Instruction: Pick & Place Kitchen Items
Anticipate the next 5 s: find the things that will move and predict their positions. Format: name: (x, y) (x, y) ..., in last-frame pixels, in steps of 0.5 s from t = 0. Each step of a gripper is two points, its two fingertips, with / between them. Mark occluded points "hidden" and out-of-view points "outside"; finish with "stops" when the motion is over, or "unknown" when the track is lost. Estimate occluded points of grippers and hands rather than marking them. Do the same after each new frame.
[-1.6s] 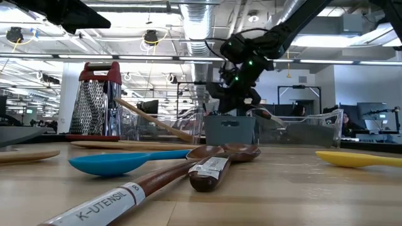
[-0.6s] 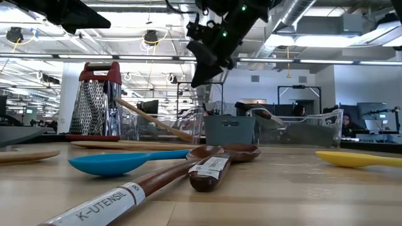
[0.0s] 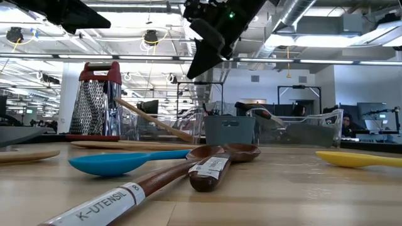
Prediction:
robot's left gripper: (111, 24)/(111, 24) (111, 24)/(111, 24) (111, 24)/(111, 24) (111, 24)/(111, 24) (111, 24)/(111, 24) (111, 24)/(111, 24) (111, 24)/(111, 24) (111, 22)/(111, 22) (112, 23)/(112, 23) (118, 22)/(118, 22) (122, 22)/(122, 22)
robot's right gripper: (189, 77)/(189, 77) (195, 75)/(195, 75) (208, 54)/(208, 54) (217, 13)/(217, 13) (224, 47)/(224, 47) (252, 77)/(252, 77) (304, 82)/(304, 82) (328, 81)/(328, 81) (387, 94)/(387, 94) (399, 93)/(399, 93) outside

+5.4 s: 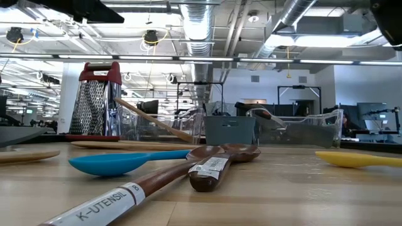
yellow plastic spoon: (364, 159) (364, 159) (365, 159) (367, 159) (366, 147) (353, 103) (309, 65) (260, 47) (234, 33) (229, 32) (216, 36)
robot's left gripper: (124, 20)/(124, 20) (124, 21)/(124, 21) (124, 20)/(125, 20) (125, 19)/(125, 19) (125, 19)/(125, 19) (125, 19)/(125, 19) (128, 24)/(128, 24) (132, 30)/(132, 30) (149, 20)/(149, 20) (174, 11)/(174, 9) (184, 17)/(187, 5)
robot's right gripper: outside outside outside outside outside outside (323, 82)/(324, 83) (258, 58)/(260, 58) (237, 45)/(239, 44) (235, 46)/(237, 45) (221, 50)/(223, 49)

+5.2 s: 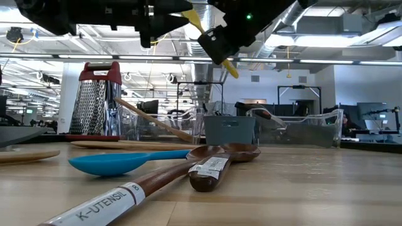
yellow plastic spoon: (208, 40) (206, 36) (201, 35) (199, 36) (200, 38) (199, 38) (195, 42) (183, 58) (176, 75) (170, 92) (164, 108)
robot's left gripper: (188, 20)/(191, 7) (189, 34)/(194, 22) (191, 33)/(197, 19) (192, 30)/(197, 20) (194, 26)/(195, 25) (194, 26)/(195, 26) (193, 32)/(193, 32) (180, 47)/(180, 47) (146, 71)/(147, 71) (149, 87)/(149, 87) (161, 91)/(161, 91)
robot's right gripper: (215, 53)/(217, 52) (214, 51)/(216, 50) (207, 52)/(209, 50) (207, 53)/(209, 51) (208, 52)/(210, 51) (207, 53)/(210, 51) (206, 60)/(215, 49) (229, 59)/(237, 49) (237, 64)/(244, 55) (235, 66)/(243, 59) (235, 70)/(241, 63)

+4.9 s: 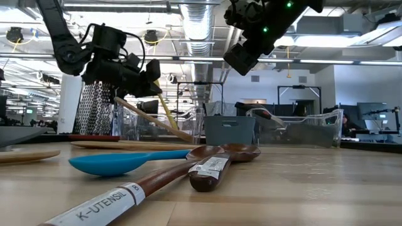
yellow plastic spoon: (165, 105) (162, 117) (160, 129) (157, 141) stops
robot's left gripper: (161, 91)/(161, 91) (159, 94)/(162, 92) (164, 89)/(167, 86) (176, 50)/(177, 49) (163, 42)/(163, 42) (142, 25)/(142, 25) (121, 25)/(121, 25) (122, 29)/(122, 29) (136, 69)/(136, 69) (108, 124)/(108, 124) (95, 137)/(95, 137)
robot's right gripper: (236, 68)/(243, 61) (234, 71)/(241, 64) (235, 71)/(241, 64) (235, 71)/(239, 67) (230, 84)/(230, 83) (229, 89)/(229, 89) (227, 87)/(227, 87) (210, 74)/(210, 74) (201, 90)/(201, 90) (208, 110)/(208, 110) (209, 111)/(209, 111)

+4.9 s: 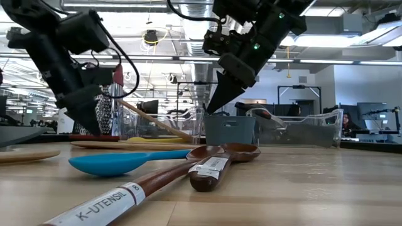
light wooden spoon: (134, 146) (137, 144) (139, 142) (141, 139) (143, 134) (149, 135) stops
robot's left gripper: (99, 134)/(99, 134) (88, 140)/(88, 140) (79, 142)/(79, 142) (80, 142)/(80, 142) (80, 148)/(80, 148) (83, 150)/(83, 150) stops
robot's right gripper: (209, 111)/(209, 111) (209, 111)/(209, 111) (209, 111)/(209, 111) (203, 107)/(203, 107) (195, 110)/(196, 110) (188, 113)/(190, 113) (193, 117)/(196, 118) (195, 119)/(198, 121) (199, 125)/(201, 127) (198, 147)/(199, 146) (194, 139)/(195, 139)

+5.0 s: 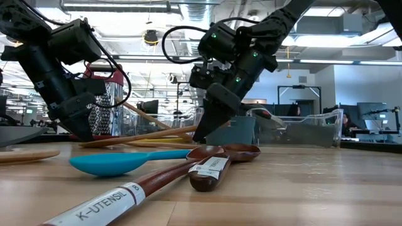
light wooden spoon: (152, 135) (153, 135) (151, 135) (166, 116) (184, 92) (191, 85) (182, 100) (177, 112) (174, 121) stops
robot's left gripper: (85, 150)/(85, 150) (87, 149)/(87, 149) (109, 114)/(109, 113) (115, 74)/(115, 74) (120, 51)/(120, 51) (122, 46)/(122, 46) (122, 46)/(122, 46) (122, 46)/(122, 46) (122, 46)/(122, 46) (122, 47)/(122, 47) (124, 54)/(124, 54)
robot's right gripper: (194, 139)/(195, 139) (195, 139)/(196, 139) (195, 139)/(195, 139) (203, 105)/(203, 106) (225, 73)/(226, 74) (212, 81)/(214, 81) (203, 97)/(205, 97) (198, 106)/(200, 106) (197, 106)/(200, 106) (214, 84)/(215, 85) (209, 47)/(209, 47)

